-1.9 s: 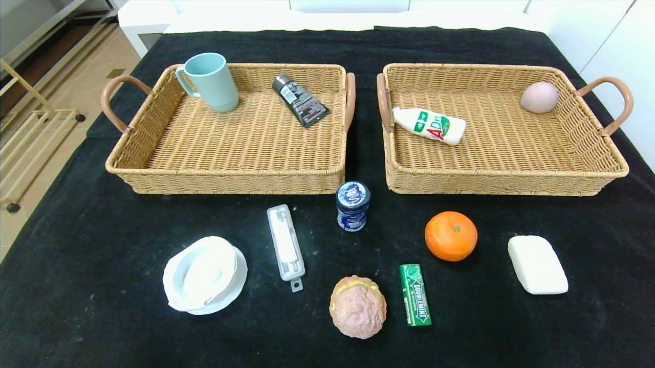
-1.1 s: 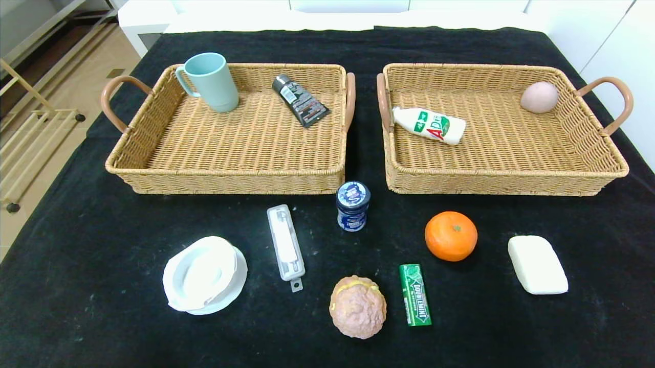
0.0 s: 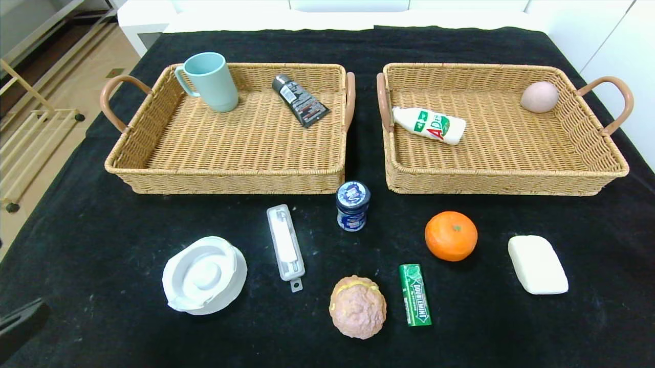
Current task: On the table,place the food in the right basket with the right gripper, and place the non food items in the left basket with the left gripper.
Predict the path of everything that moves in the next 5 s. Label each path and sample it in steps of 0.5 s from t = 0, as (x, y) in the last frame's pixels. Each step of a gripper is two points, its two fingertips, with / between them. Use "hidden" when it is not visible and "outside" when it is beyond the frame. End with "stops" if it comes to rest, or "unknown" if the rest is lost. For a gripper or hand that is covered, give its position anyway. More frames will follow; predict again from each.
left gripper: (1, 242)/(45, 302) (131, 223)/(157, 308) (208, 224)/(236, 314) (210, 244)/(237, 336) (209, 258)/(234, 353) (200, 258)/(223, 356) (196, 257)/(218, 357) (193, 256)/(214, 358) (192, 255)/(212, 359) stops
right gripper: outside outside (637, 264)/(652, 234) (599, 254)/(633, 227) (568, 245)/(621, 223) (562, 241)/(627, 228) (511, 222)/(554, 210) (456, 202)/(476, 190) (427, 209)/(461, 202) (421, 214)/(466, 210) (419, 219)/(471, 216)

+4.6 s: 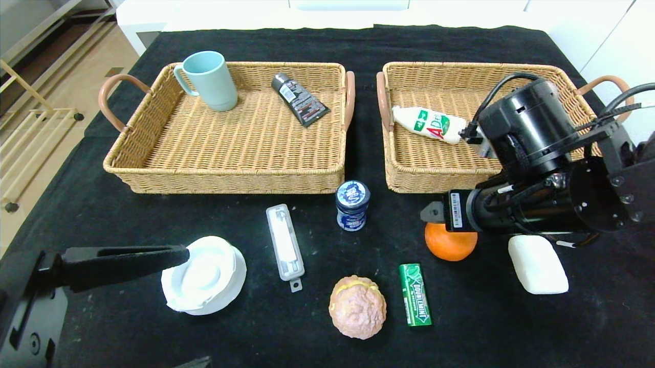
orange: (450, 236) (450, 236) (450, 236) (450, 236) (450, 236) (450, 236) (451, 243) (467, 213) (486, 176) (504, 139) (499, 129)
right gripper: (421, 215)/(468, 212) (419, 220)/(472, 217) (417, 225)/(477, 222) (416, 230)/(481, 227) (421, 232)/(476, 229) (422, 232)/(476, 229) (420, 238)/(477, 236) (435, 207)/(491, 205) (453, 169)/(508, 168) (471, 131)/(525, 131) (470, 122)/(520, 125)

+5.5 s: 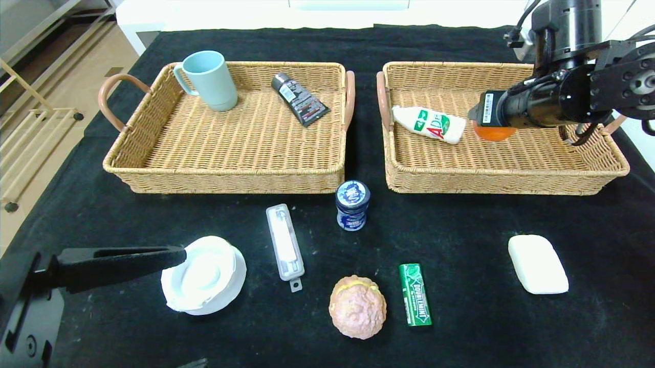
orange: (493, 121) (491, 128) stops
right gripper: (469, 114)/(515, 121) (466, 117)/(516, 123) (463, 119)/(516, 125) (462, 119)/(513, 123) (442, 155)/(491, 155) (421, 211)/(469, 204) (412, 246)/(460, 236) (404, 265)/(451, 254) (396, 279)/(443, 269) (389, 290)/(437, 280) (392, 294)/(433, 286)

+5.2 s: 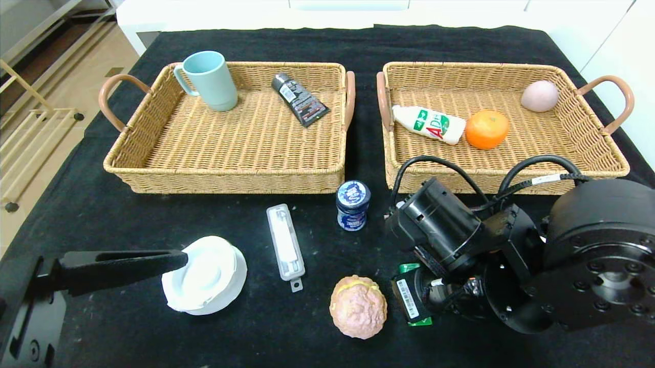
green chewing gum pack: (414, 294) (418, 293) (423, 290) (433, 269) (444, 248) (460, 196) (474, 152) (462, 118) (444, 126) (416, 157) (410, 156)
right gripper: (395, 294)/(432, 287) (403, 294)/(432, 288) (411, 291)/(433, 286) (419, 268)/(442, 264) (426, 245)/(450, 242) (439, 190)/(466, 189) (457, 145)/(482, 146) (451, 110)/(473, 114) (436, 114)/(459, 119) (424, 117)/(464, 125) (416, 130)/(458, 134)

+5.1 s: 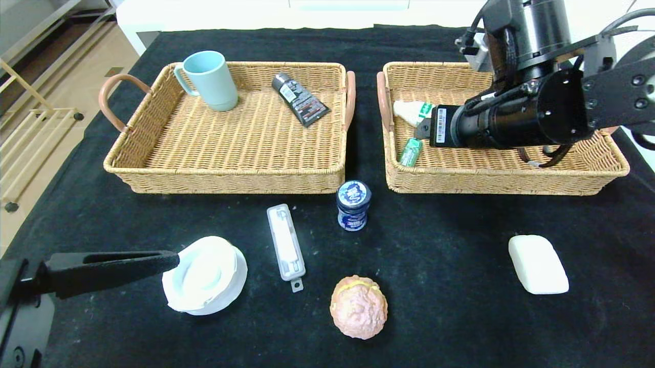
small blue bottle: (352, 205) (352, 205) (352, 205) (352, 205) (352, 205) (352, 205) (352, 205) (352, 205) (354, 201) (360, 193) (390, 166)
left gripper: (179, 259)/(196, 367) (180, 260)/(198, 367) (169, 255)/(184, 367) (147, 250)/(160, 367) (137, 248)/(150, 367) (137, 249)/(149, 367) (138, 249)/(150, 367) (140, 249)/(152, 367) (141, 250)/(153, 367) (143, 251)/(156, 367) (147, 252)/(160, 367)
right gripper: (414, 132)/(457, 135) (378, 148)/(422, 147) (331, 180)/(381, 174) (315, 194)/(369, 187) (312, 204)/(371, 195) (317, 209)/(374, 201) (324, 209)/(372, 201) (332, 209)/(369, 202) (337, 204)/(370, 198) (342, 194)/(376, 188) (372, 161)/(407, 158)

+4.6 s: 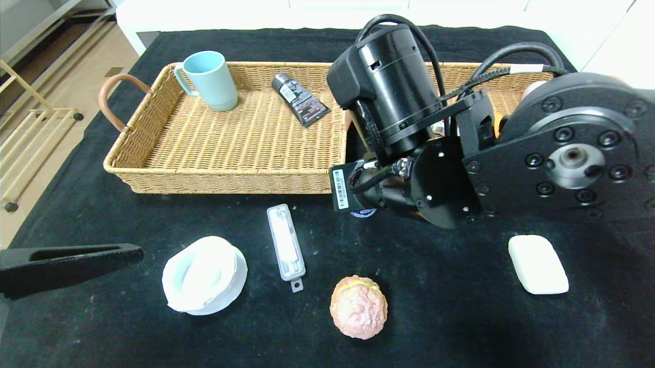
small blue bottle: (362, 190) (397, 159) (434, 130) (437, 121) (435, 128) (431, 133) (442, 154) (447, 162) stops
left gripper: (144, 251)/(157, 367) (148, 253)/(161, 367) (157, 257)/(170, 367) (165, 260)/(179, 367) (164, 260)/(178, 367) (162, 257)/(177, 367) (162, 257)/(177, 367) (165, 260)/(179, 367) (168, 262)/(182, 367) stops
right gripper: (344, 190)/(379, 185) (378, 153)/(414, 151) (416, 122)/(449, 123) (421, 115)/(452, 117) (420, 122)/(450, 124) (416, 126)/(446, 128) (408, 126)/(453, 130) (416, 136)/(464, 136) (451, 172)/(494, 165) (488, 212)/(527, 200) (506, 243)/(545, 229)

